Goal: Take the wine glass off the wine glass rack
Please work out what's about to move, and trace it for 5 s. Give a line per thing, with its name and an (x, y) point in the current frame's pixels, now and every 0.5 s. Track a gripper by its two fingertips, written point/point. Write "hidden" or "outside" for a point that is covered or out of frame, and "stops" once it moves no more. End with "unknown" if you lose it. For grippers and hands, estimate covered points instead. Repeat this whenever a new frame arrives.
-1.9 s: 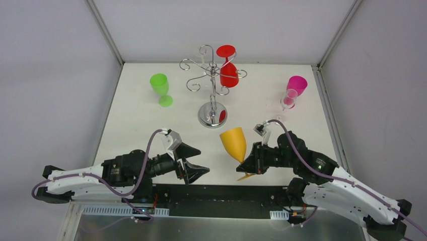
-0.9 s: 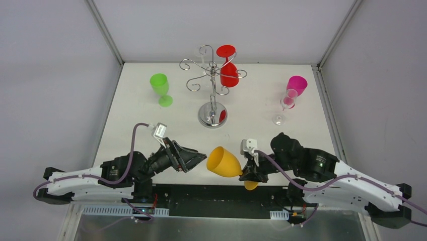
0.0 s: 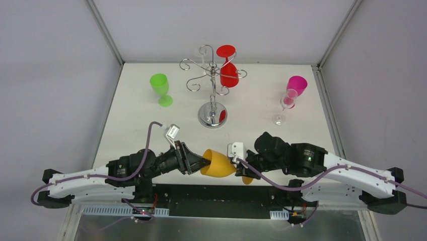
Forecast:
orange wine glass: (223, 166) (221, 159) (219, 153) (210, 143) (191, 128) (174, 118) (164, 110) (160, 106) stops
robot's left gripper: (207, 159)/(210, 160) (210, 158)/(210, 158) (210, 153)/(210, 153) (199, 139)/(199, 139) (178, 126)/(178, 126) (161, 115)/(161, 115) (151, 105)/(152, 105) (149, 102)/(149, 102) (149, 102)/(149, 102) (151, 103)/(151, 103) (148, 106)/(155, 105)
robot's right gripper: (236, 173)/(236, 172) (236, 169)/(236, 169) (239, 169)/(240, 159) (245, 161)/(249, 150) (247, 157)/(255, 145) (248, 153)/(260, 143) (252, 153)/(264, 143) (252, 155)/(264, 145) (251, 157)/(263, 147) stops

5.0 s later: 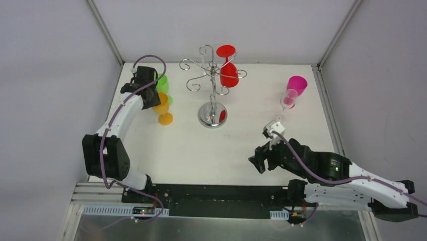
robot's left gripper: (148, 106)/(155, 104) (144, 101)/(153, 98) (151, 104)/(161, 101) (160, 113)/(170, 110) (162, 117)/(172, 115) stops
robot's right gripper: (250, 157)/(262, 147) (248, 145)/(263, 135) (253, 106)/(270, 102) (247, 67)/(263, 70) (239, 49)/(251, 56) (234, 46)/(242, 52) (232, 40)/(237, 45) (232, 40)/(237, 45) (234, 41)/(238, 47) (231, 43)/(235, 48) (230, 43)/(233, 48)

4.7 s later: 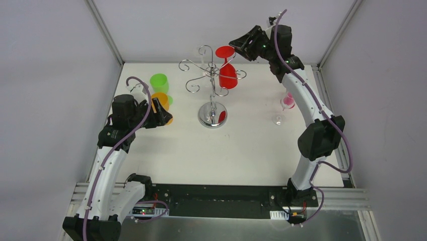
red wine glass: (227, 69) (227, 68) (227, 67) (227, 66) (228, 65) (228, 65) (229, 63) stops
robot's right gripper: (230, 43)/(234, 48) (229, 43)/(234, 48) (229, 43)/(233, 48) (227, 40)/(232, 45) (226, 41)/(230, 45) (226, 42)/(229, 46) (226, 46)/(230, 49) (226, 48)/(229, 51) (228, 52)/(228, 52) (228, 52)/(228, 52) (232, 49)/(232, 49)

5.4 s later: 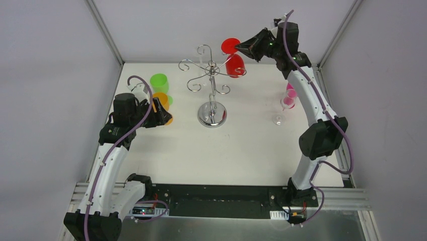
red wine glass: (234, 59) (233, 63) (228, 62) (224, 61) (220, 60) (221, 55) (228, 57) (244, 59) (252, 68) (260, 79) (251, 109)
robot's left gripper: (161, 117)/(171, 115) (161, 117)/(171, 115) (161, 117)/(171, 115) (161, 117)/(171, 115) (161, 117)/(171, 115) (161, 117)/(171, 115) (160, 117)/(172, 115) (159, 117)/(173, 115) (159, 117)/(173, 115) (161, 118)/(173, 116) (172, 126)/(181, 123)
robot's right gripper: (236, 47)/(236, 47) (236, 52)/(236, 52) (234, 51)/(234, 51) (227, 49)/(227, 49) (224, 48)/(224, 48) (223, 44)/(223, 44) (230, 45)/(230, 45) (248, 45)/(248, 45) (255, 57)/(255, 57) (265, 75)/(265, 75) (256, 110)/(256, 110)

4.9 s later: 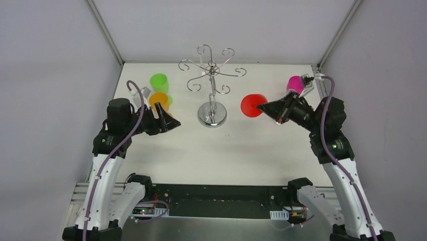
red wine glass: (253, 106) (235, 134) (222, 140) (213, 143) (206, 146) (202, 146) (203, 144) (203, 143) (204, 143) (205, 148) (206, 153)
robot's left gripper: (170, 124)/(180, 122) (179, 135)/(184, 131) (182, 151)/(186, 146) (194, 161)/(199, 158) (201, 161)/(206, 157) (204, 162)/(208, 159) (206, 161)/(207, 160) (206, 160)/(206, 160) (206, 162)/(206, 162) (205, 169)/(205, 169) (204, 172)/(204, 172)
robot's right gripper: (258, 105)/(258, 105) (239, 142)/(239, 142) (224, 155)/(224, 155) (214, 164)/(214, 164) (209, 172)/(209, 172) (204, 170)/(204, 170) (203, 167)/(203, 167) (202, 167)/(203, 166) (208, 168)/(212, 157) (220, 139)/(228, 130) (222, 131)/(229, 124)

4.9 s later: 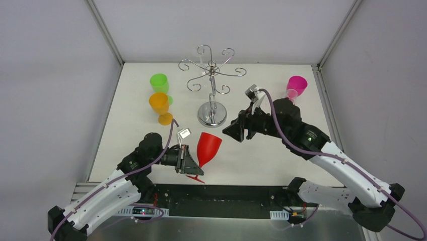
red wine glass: (206, 152) (206, 153) (206, 155) (205, 158) (206, 160) (210, 164) (225, 162) (252, 148) (280, 133) (293, 129) (295, 129)
robot's right gripper: (223, 130)/(230, 123) (215, 139)/(220, 133) (211, 144)/(214, 139) (208, 149)/(209, 146) (209, 150)/(209, 150) (211, 155)/(211, 155) (225, 157)/(225, 157) (251, 140)/(251, 140) (279, 124)/(279, 124) (292, 119)/(292, 119) (294, 117)/(294, 117)

